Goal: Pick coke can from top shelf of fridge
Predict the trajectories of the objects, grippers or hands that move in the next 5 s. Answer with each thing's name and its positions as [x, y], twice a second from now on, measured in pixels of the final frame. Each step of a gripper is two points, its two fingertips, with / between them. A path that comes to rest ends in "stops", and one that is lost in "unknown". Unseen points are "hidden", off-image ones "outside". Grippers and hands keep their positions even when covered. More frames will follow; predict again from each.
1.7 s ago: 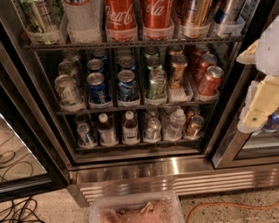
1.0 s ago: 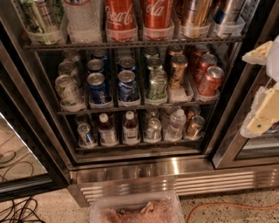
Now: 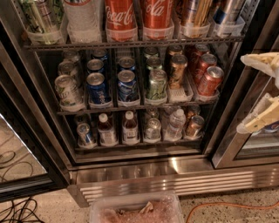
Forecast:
robot gripper with yellow fingers: [238, 130]/[242, 59] [235, 128]/[244, 55] [232, 127]/[246, 51] [231, 124]/[249, 44] [228, 119]/[250, 37] [214, 109]/[247, 28] [201, 94]/[243, 14] [192, 88]/[235, 9] [179, 87]/[217, 11] [167, 84]/[203, 11] [158, 81]/[198, 10]

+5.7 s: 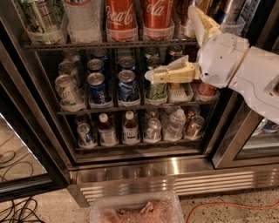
robot gripper with yellow fingers: [146, 75]/[191, 8] [140, 71]/[184, 6] [130, 66]/[178, 5] [123, 62]/[174, 4] [129, 61]/[175, 4] [135, 54]/[183, 1] [136, 50]/[183, 0] [132, 47]/[178, 0] [128, 34]/[175, 0] [128, 35]/[175, 0] [127, 36]/[175, 0]

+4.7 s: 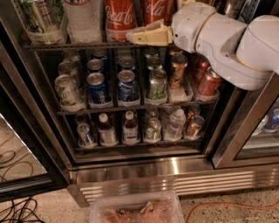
red Coca-Cola can: [156, 17] [156, 17] [156, 17] [156, 17] [156, 17] [155, 16] [154, 15] [154, 15] [153, 14] [155, 8] [154, 4]
robot gripper with yellow fingers: [127, 36]/[175, 0] [127, 35]/[175, 0] [127, 34]/[175, 0] [125, 32]/[172, 0] [127, 25]/[168, 0] [137, 13]/[162, 0] [139, 11]/[161, 0] [138, 11]/[161, 0] [138, 10]/[160, 0] [139, 3]/[163, 0] [136, 0]/[161, 0]

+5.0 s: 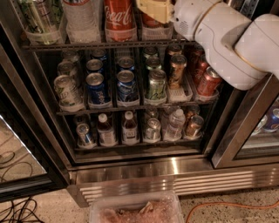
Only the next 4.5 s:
red Coca-Cola can: [154, 4] [149, 4] [150, 5] [154, 10] [161, 18] [161, 24] [162, 39] [171, 57] [171, 64] [152, 84]
robot gripper with yellow fingers: [136, 0]/[161, 0] [128, 0]/[153, 0] [129, 0]/[155, 0] [133, 3]/[162, 0] [140, 10]/[171, 0] [141, 18]/[173, 4] [143, 40]/[176, 18] [148, 58]/[187, 36] [146, 64]/[187, 43] [131, 86]/[168, 64]

